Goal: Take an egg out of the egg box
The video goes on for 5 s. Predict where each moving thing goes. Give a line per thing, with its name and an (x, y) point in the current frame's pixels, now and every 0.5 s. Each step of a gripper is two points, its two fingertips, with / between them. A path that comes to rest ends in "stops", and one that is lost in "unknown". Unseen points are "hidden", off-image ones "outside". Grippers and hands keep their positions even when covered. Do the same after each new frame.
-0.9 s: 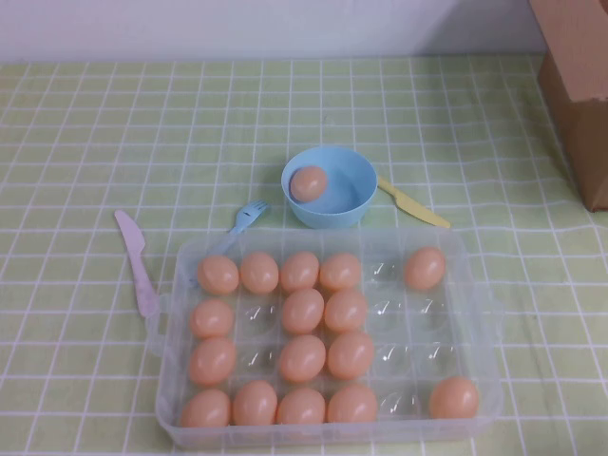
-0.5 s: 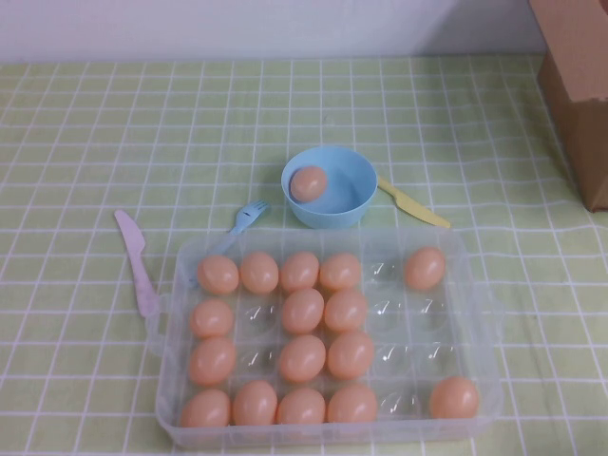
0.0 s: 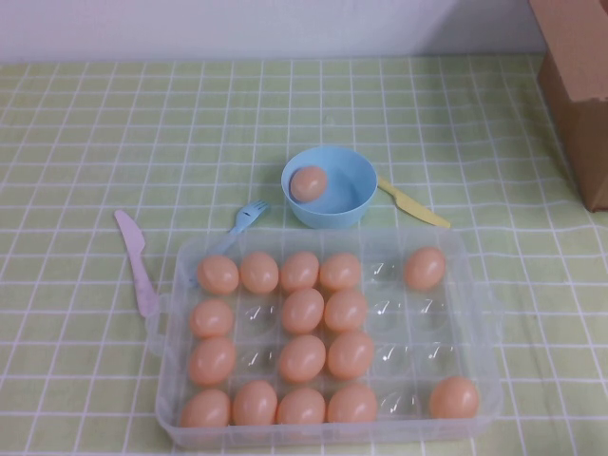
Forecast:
brown egg: (454, 399) (454, 399) (454, 399) (454, 399) (454, 399) (454, 399) (454, 399) (454, 399) (454, 399) (454, 399) (405, 290)
robot's right gripper: outside outside outside outside (521, 328)/(521, 328) (444, 369)/(450, 332) (449, 374)/(452, 333) (465, 397)/(463, 355) (457, 403)/(455, 361) (457, 413)/(455, 378) (402, 305)/(408, 272)

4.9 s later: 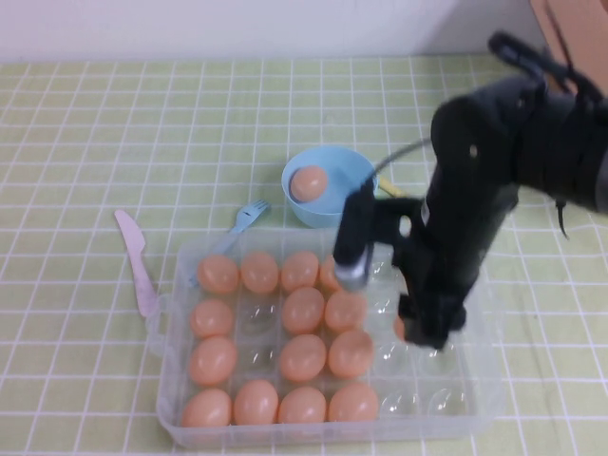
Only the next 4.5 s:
brown egg: (418, 325) (351, 149) (343, 177) (348, 185) (351, 191) stops
robot's right gripper: (418, 337)/(422, 304) (347, 165)/(366, 139) (336, 187)/(356, 164) (350, 133)/(365, 124) (475, 133)/(476, 133) outside outside outside outside outside

